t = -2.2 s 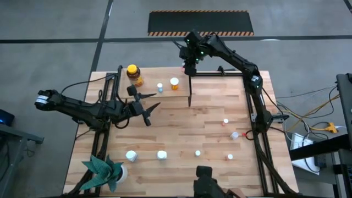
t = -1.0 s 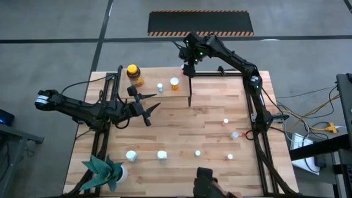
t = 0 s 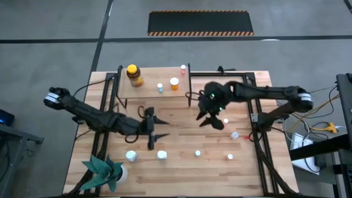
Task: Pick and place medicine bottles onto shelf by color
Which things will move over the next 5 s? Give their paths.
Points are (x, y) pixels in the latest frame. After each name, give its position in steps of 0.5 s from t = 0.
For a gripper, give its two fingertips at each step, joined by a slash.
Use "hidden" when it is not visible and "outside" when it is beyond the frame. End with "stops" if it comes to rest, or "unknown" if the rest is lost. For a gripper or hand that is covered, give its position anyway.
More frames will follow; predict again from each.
white bottle with blue label: (162, 156) hidden hidden hidden hidden (160, 69) (165, 67) stops
robot's left gripper: (169, 124)/(170, 134) (166, 146)/(166, 158) (163, 150)/(163, 161) (163, 151)/(163, 157) (163, 126)/(162, 132) (161, 70)/(161, 76) (166, 62)/(165, 67) stops
robot's right gripper: (199, 126)/(197, 120) (203, 135)/(201, 129) stops

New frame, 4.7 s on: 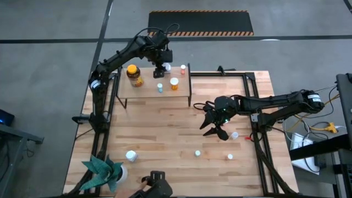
white bottle with blue label: (131, 156) (131, 156) (131, 156) (131, 156) (131, 156) (131, 156) (131, 156) hidden hidden hidden (162, 144)
robot's left gripper: (166, 63)/(166, 70) (166, 62)/(166, 69) (169, 66)/(169, 74) (168, 117)/(169, 126) (137, 144)/(143, 150) (129, 147)/(138, 155) (128, 150)/(136, 158) (130, 155)/(134, 160) (134, 160)/(138, 164) (143, 161)/(146, 166) (155, 147)/(157, 152)
robot's right gripper: (203, 135)/(200, 130) (203, 135)/(200, 130) (203, 135)/(200, 130) (204, 141)/(201, 136) (204, 142)/(201, 137) (205, 145)/(201, 140) stops

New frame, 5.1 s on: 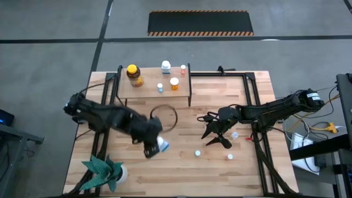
white bottle with blue label: (162, 144) (159, 104) (157, 72) (155, 74) (154, 74) (153, 73) (152, 72) hidden hidden hidden hidden
robot's left gripper: (156, 137)/(158, 143) (157, 72)/(160, 78) (153, 70)/(155, 75) (153, 71)/(154, 77) (152, 69)/(153, 76) (152, 68)/(152, 75) (153, 69)/(153, 76) (155, 78)/(155, 79) (150, 74)/(150, 74) (151, 72)/(152, 72) (150, 70)/(150, 71)

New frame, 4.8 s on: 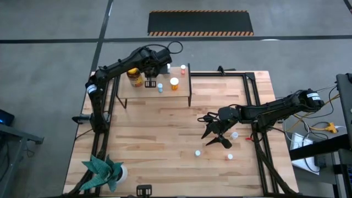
small green bottle with white cap: (197, 154) (197, 154) (197, 154) (197, 154) (197, 154) (197, 154) (198, 153) (196, 136) (191, 92) (186, 78) (185, 78)
robot's left gripper: (151, 72)/(151, 72) (152, 69)/(152, 69) (155, 76)/(155, 76) (172, 112)/(172, 112) (176, 131)/(176, 131) (173, 128)/(173, 128) (171, 127)/(171, 127) (168, 127)/(168, 127) (162, 121)/(162, 121) (155, 116)/(155, 117) (155, 117)/(155, 117)
robot's right gripper: (205, 145)/(201, 139) (205, 145)/(201, 139) (205, 145)/(201, 139) (204, 147)/(201, 141) (204, 152)/(201, 146) (198, 157)/(195, 148) (196, 156)/(195, 151) (195, 151)/(194, 147) (188, 89)/(189, 85) (183, 77)/(184, 74) (183, 80)/(184, 76)

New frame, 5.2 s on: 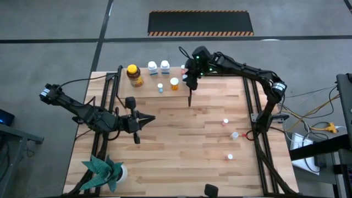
robot's right gripper: (183, 79)/(185, 74) (200, 91)/(203, 86) (222, 117)/(227, 113) (224, 122)/(229, 118) (222, 123)/(226, 119) (222, 122)/(225, 120) (206, 109)/(208, 107) (192, 98)/(193, 94) (187, 90)/(188, 87) stops

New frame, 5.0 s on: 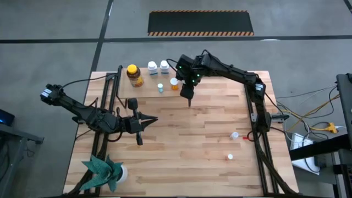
small pink bottle with white cap: hidden (183, 95) (183, 95) (183, 95) (183, 95) (183, 96) (184, 98) (184, 99) (179, 105) stops
robot's left gripper: (158, 118)/(158, 118) (158, 118)/(159, 118) (175, 109)/(176, 115) (184, 94)/(183, 101) (183, 91)/(182, 98) (183, 92)/(182, 100) (183, 92)/(182, 98) (187, 97)/(187, 99) (181, 101)/(182, 104) stops
robot's right gripper: (185, 90)/(186, 85) (186, 88)/(188, 83) (199, 99)/(200, 94) (207, 108)/(207, 103) (208, 110)/(208, 105) (208, 110)/(208, 106) (208, 110)/(208, 106) (205, 110)/(206, 106) (189, 111)/(188, 106) (182, 109)/(184, 99) (180, 108)/(181, 100)

